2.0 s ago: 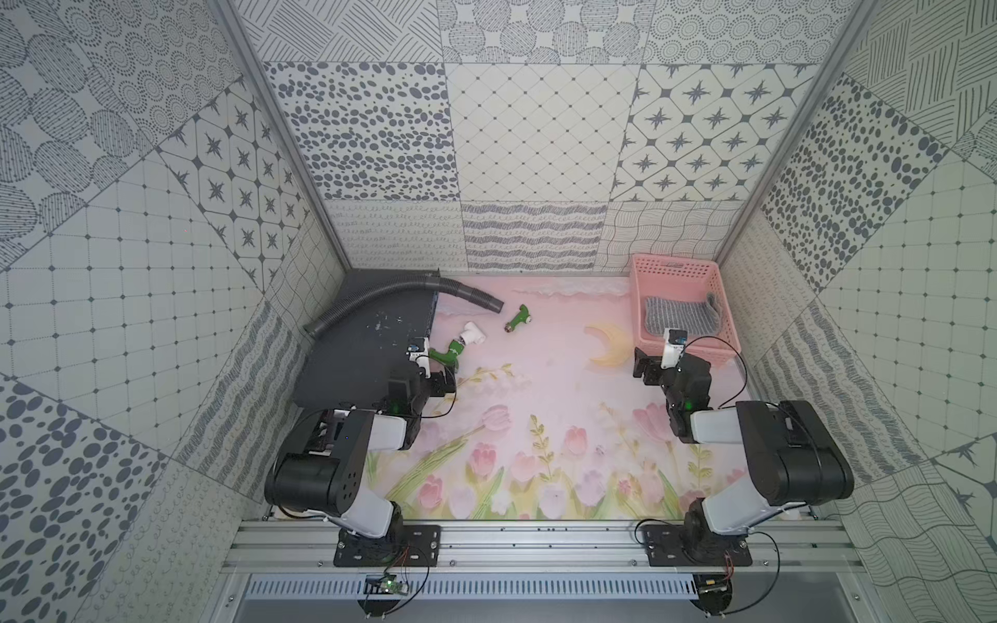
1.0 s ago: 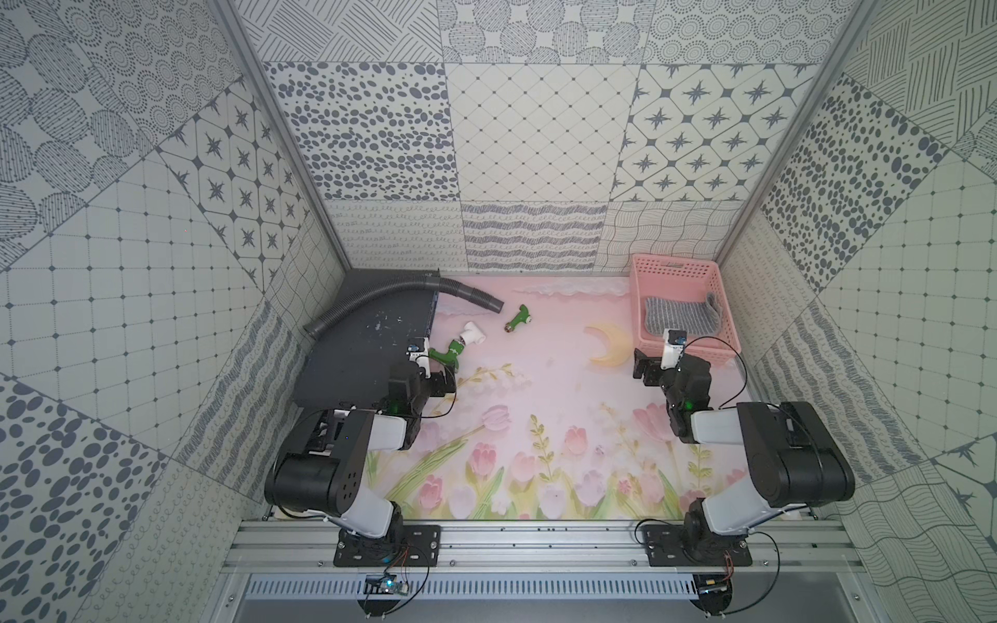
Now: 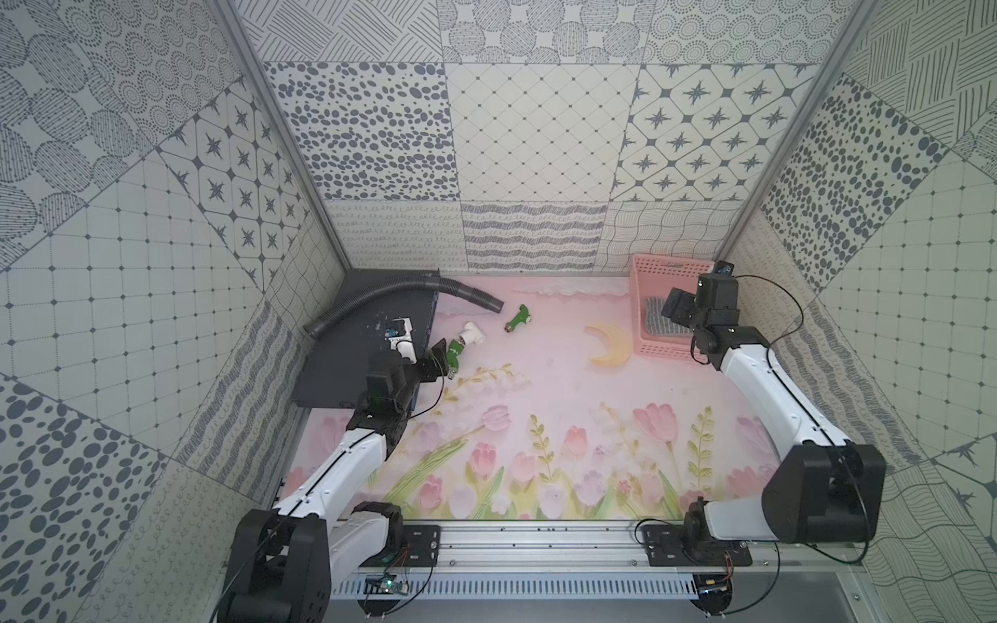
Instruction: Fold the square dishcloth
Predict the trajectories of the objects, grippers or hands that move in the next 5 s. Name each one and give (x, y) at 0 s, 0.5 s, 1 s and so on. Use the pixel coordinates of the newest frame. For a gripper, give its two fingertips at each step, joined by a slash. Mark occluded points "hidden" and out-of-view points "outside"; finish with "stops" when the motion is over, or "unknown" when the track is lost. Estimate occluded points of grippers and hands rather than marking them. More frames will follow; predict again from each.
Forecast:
grey striped dishcloth: (681, 318) (681, 318) (681, 318) (681, 318) (678, 316) (627, 294) (586, 310) (597, 380) (601, 389) stops
robot's left gripper: (406, 344)/(442, 343) (412, 357)/(447, 354) (414, 361)/(448, 357) (414, 360)/(448, 356) (412, 361)/(447, 356) (411, 359)/(446, 355) (414, 357)/(448, 352) (460, 371)/(488, 369) (528, 397)/(553, 407) (564, 379)/(580, 392) (570, 380)/(581, 389)
robot's right gripper: (674, 298)/(713, 311) (668, 311)/(696, 322) (660, 330)/(687, 340) (669, 335)/(671, 336) (686, 291)/(686, 291) (648, 252)/(648, 252) (618, 289)/(618, 289) (645, 415)/(645, 415) (650, 413)/(668, 422) (648, 411)/(671, 423) (641, 414)/(663, 424)

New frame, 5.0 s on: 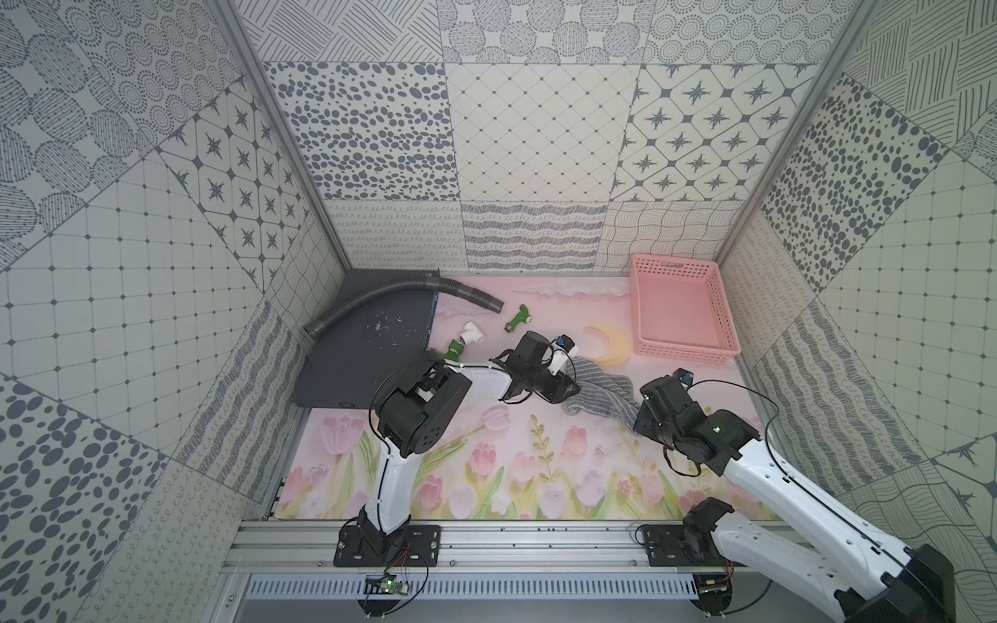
grey striped dishcloth: (600, 391) (593, 392) (589, 392) (589, 392) (589, 392) (586, 388) (583, 380) (591, 385) (587, 416) (582, 429) (572, 407)
robot's left gripper: (571, 380)/(580, 389) (571, 391)/(571, 391) (570, 390)/(571, 391) (571, 389)/(572, 390) (571, 386)/(572, 387) (566, 369)/(571, 373) (563, 365)/(563, 365) (549, 349)/(549, 349) (529, 388)/(529, 388) (530, 395)/(530, 395) (532, 355)/(532, 355)
robot's right gripper: (640, 415)/(661, 424) (623, 423)/(648, 429) (610, 418)/(642, 420) (615, 430)/(645, 429) (630, 424)/(641, 424) (648, 404)/(648, 404) (651, 383)/(651, 383) (660, 371)/(660, 371) (657, 411)/(657, 411) (640, 398)/(640, 398) (598, 348)/(598, 348)

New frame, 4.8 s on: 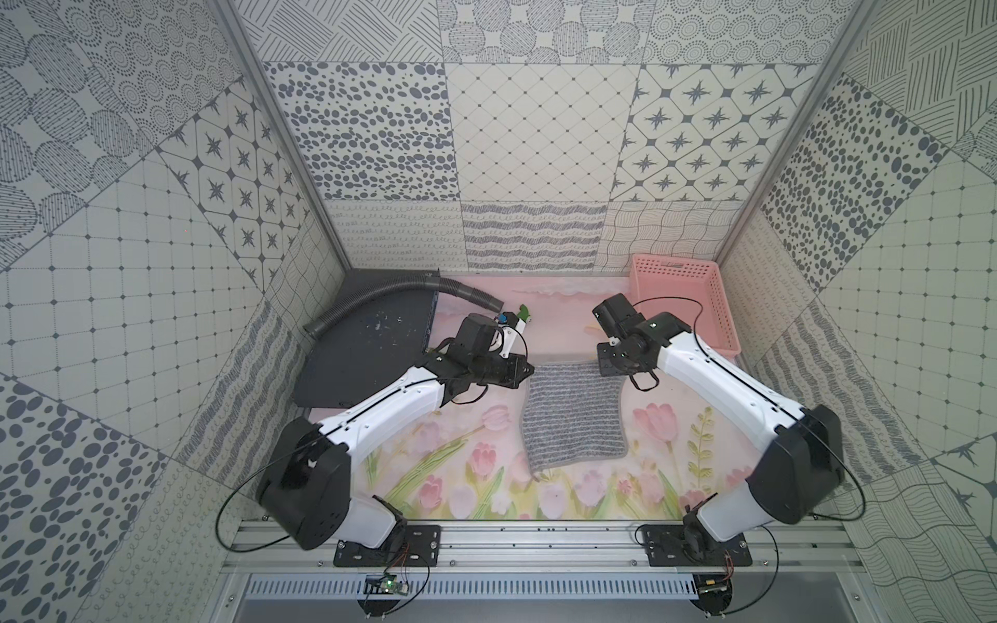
grey striped dishcloth: (573, 416) (571, 395) (570, 386) (571, 394) (573, 402) (572, 406) (572, 407) (573, 407) stops
robot's left gripper: (532, 369)/(532, 369) (530, 342)/(530, 342) (527, 350)/(527, 350) (528, 368)/(528, 368) (532, 387)/(532, 387) (531, 402)/(531, 402) (534, 409)/(534, 409) (533, 416)/(534, 417) (530, 424)/(534, 428) (533, 414)/(538, 419) (546, 409)/(551, 412)
robot's right gripper: (615, 364)/(615, 364) (594, 338)/(594, 338) (602, 342)/(602, 342) (606, 361)/(606, 361) (611, 378)/(611, 378) (613, 397)/(613, 397) (616, 404)/(616, 404) (618, 407)/(618, 407) (618, 418)/(631, 416) (621, 419)/(643, 419) (624, 426)/(648, 427)

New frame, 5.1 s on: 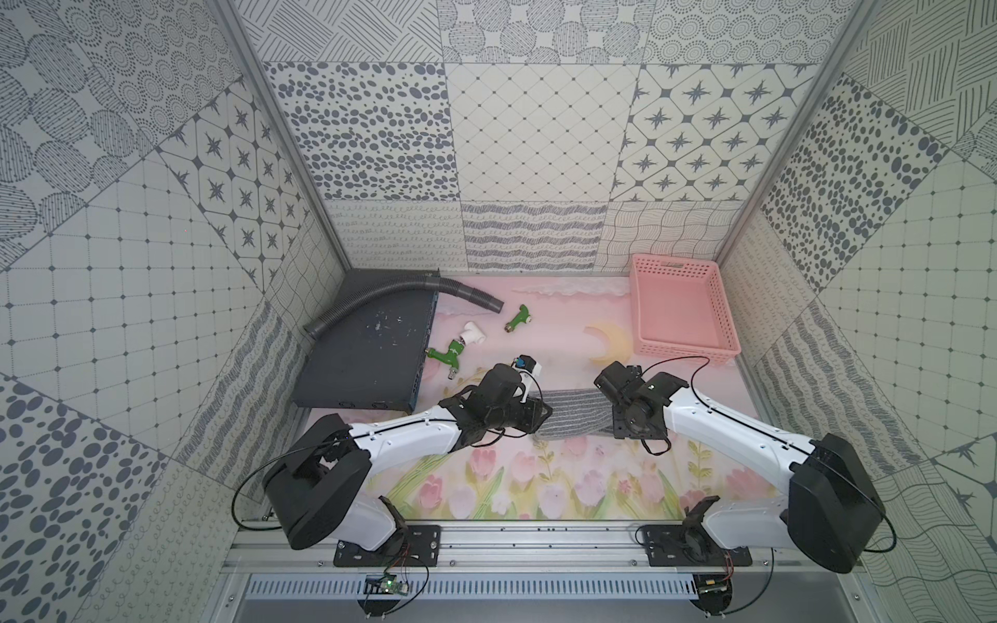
robot's left gripper: (543, 406)/(552, 410) (527, 406)/(543, 407) (527, 408)/(541, 408) (528, 406)/(542, 406) (534, 410)/(545, 410) (541, 407)/(541, 407) (542, 399)/(542, 399) (539, 397)/(539, 397) (530, 398)/(530, 398) (527, 398)/(531, 398) (517, 390)/(527, 388)

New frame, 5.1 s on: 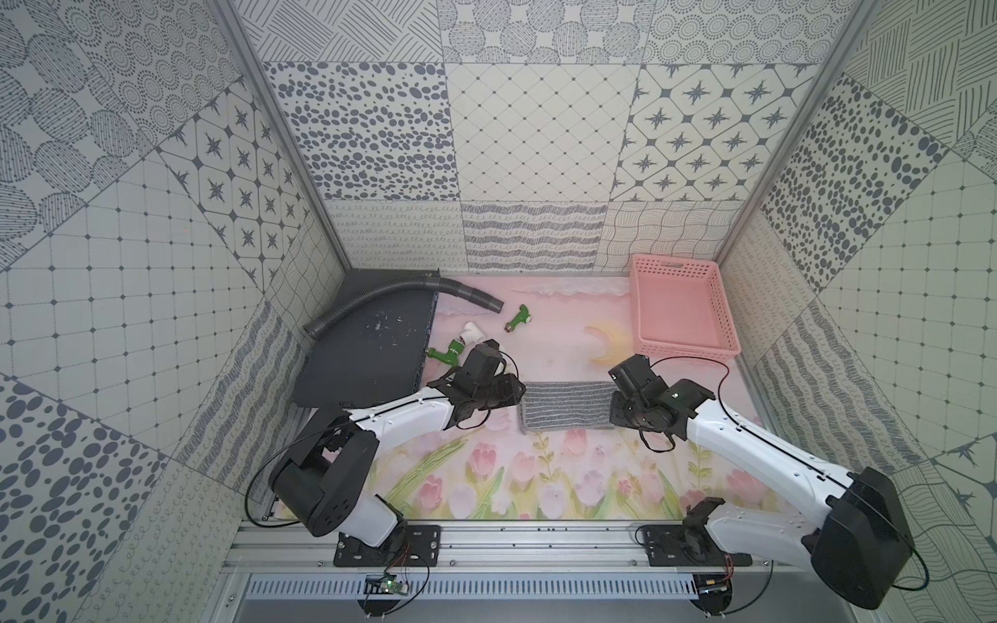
robot's left gripper: (515, 390)/(525, 388) (525, 394)/(536, 393) (525, 409)/(534, 409) (521, 402)/(531, 402) (512, 397)/(529, 395) (512, 418)/(531, 415) (526, 416)/(537, 415) (522, 414)/(522, 414) (516, 404)/(516, 404) (528, 400)/(528, 400) (564, 402)/(564, 402)
robot's right gripper: (618, 411)/(629, 413) (614, 420)/(617, 421) (610, 422)/(613, 424) (601, 416)/(609, 421) (602, 398)/(616, 405) (609, 402)/(626, 409) (610, 402)/(627, 410) (607, 408)/(624, 415) (603, 408)/(616, 415) (607, 411)/(613, 414) (603, 407)/(608, 409)

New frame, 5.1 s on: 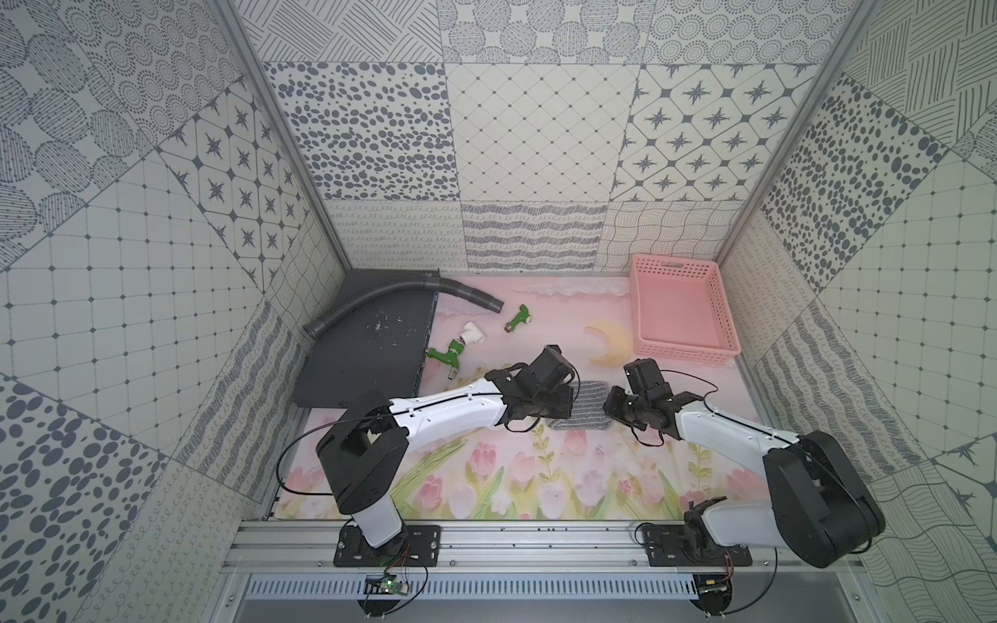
robot's left gripper: (568, 403)/(568, 403) (593, 407)/(593, 407) (603, 409)/(603, 409) (610, 407)/(610, 407) (614, 411)/(614, 411) (614, 415)/(618, 415) (615, 413)/(629, 413) (603, 402)/(614, 401) (582, 401)/(593, 399) (581, 406)/(591, 404) (580, 413)/(591, 411)
robot's right gripper: (603, 407)/(608, 409) (602, 409)/(611, 413) (611, 402)/(620, 408) (615, 408)/(619, 411) (615, 407)/(618, 409) (614, 406)/(620, 409) (623, 392)/(633, 397) (611, 386)/(621, 390) (591, 385)/(599, 387) (603, 391)/(612, 394) (600, 387)/(611, 389)

